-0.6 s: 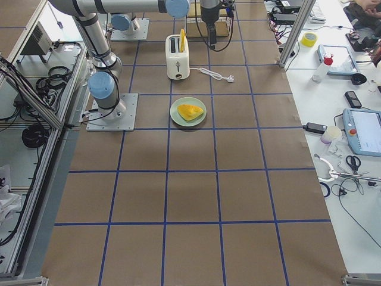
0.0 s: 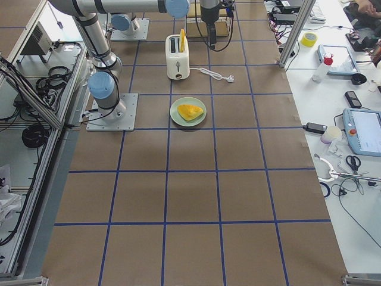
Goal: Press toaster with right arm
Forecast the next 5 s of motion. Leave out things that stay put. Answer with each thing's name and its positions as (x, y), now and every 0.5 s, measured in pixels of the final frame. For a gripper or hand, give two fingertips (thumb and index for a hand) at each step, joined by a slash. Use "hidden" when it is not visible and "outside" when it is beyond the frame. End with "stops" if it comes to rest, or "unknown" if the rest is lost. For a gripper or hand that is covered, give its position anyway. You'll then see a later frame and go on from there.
robot gripper: (212, 49)/(214, 49) (205, 49)/(207, 49) (199, 50)/(201, 50) (191, 51)/(193, 51) (179, 56)/(180, 56) (176, 62)/(178, 62) (176, 63)/(178, 63) (177, 64)/(179, 64) stops
hand on the left: (369, 12)/(375, 14) (368, 12)/(374, 11) (366, 11)/(372, 9) (365, 10)/(371, 7) (365, 10)/(371, 7) (364, 10)/(370, 7) (361, 14)/(363, 13) (358, 18)/(356, 20) (358, 22)/(355, 24) (359, 27)/(356, 29) (359, 28)/(356, 31)
hand on the right: outside outside outside (373, 12)/(369, 16) (373, 12)/(369, 16) (373, 12)/(369, 16) (368, 16)/(364, 19) (363, 19)/(359, 23) (361, 22)/(356, 25) (359, 24)/(355, 27) (358, 25)/(354, 28)

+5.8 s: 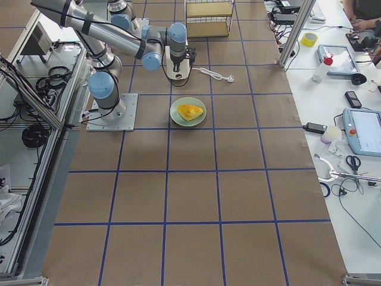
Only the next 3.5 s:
robot gripper: (176, 71)/(178, 71) (176, 73)/(178, 73) (179, 68)/(181, 68) (185, 60)/(187, 60) (195, 56)/(196, 56) (199, 53)/(201, 53) (204, 50)/(206, 50) (207, 48)/(209, 48)
hand on the left: (355, 21)/(353, 24) (356, 15)/(352, 18) (358, 12)/(358, 14) (361, 13)/(365, 11) stops
hand on the right: (358, 22)/(354, 26) outside outside (370, 14)/(366, 17) stops

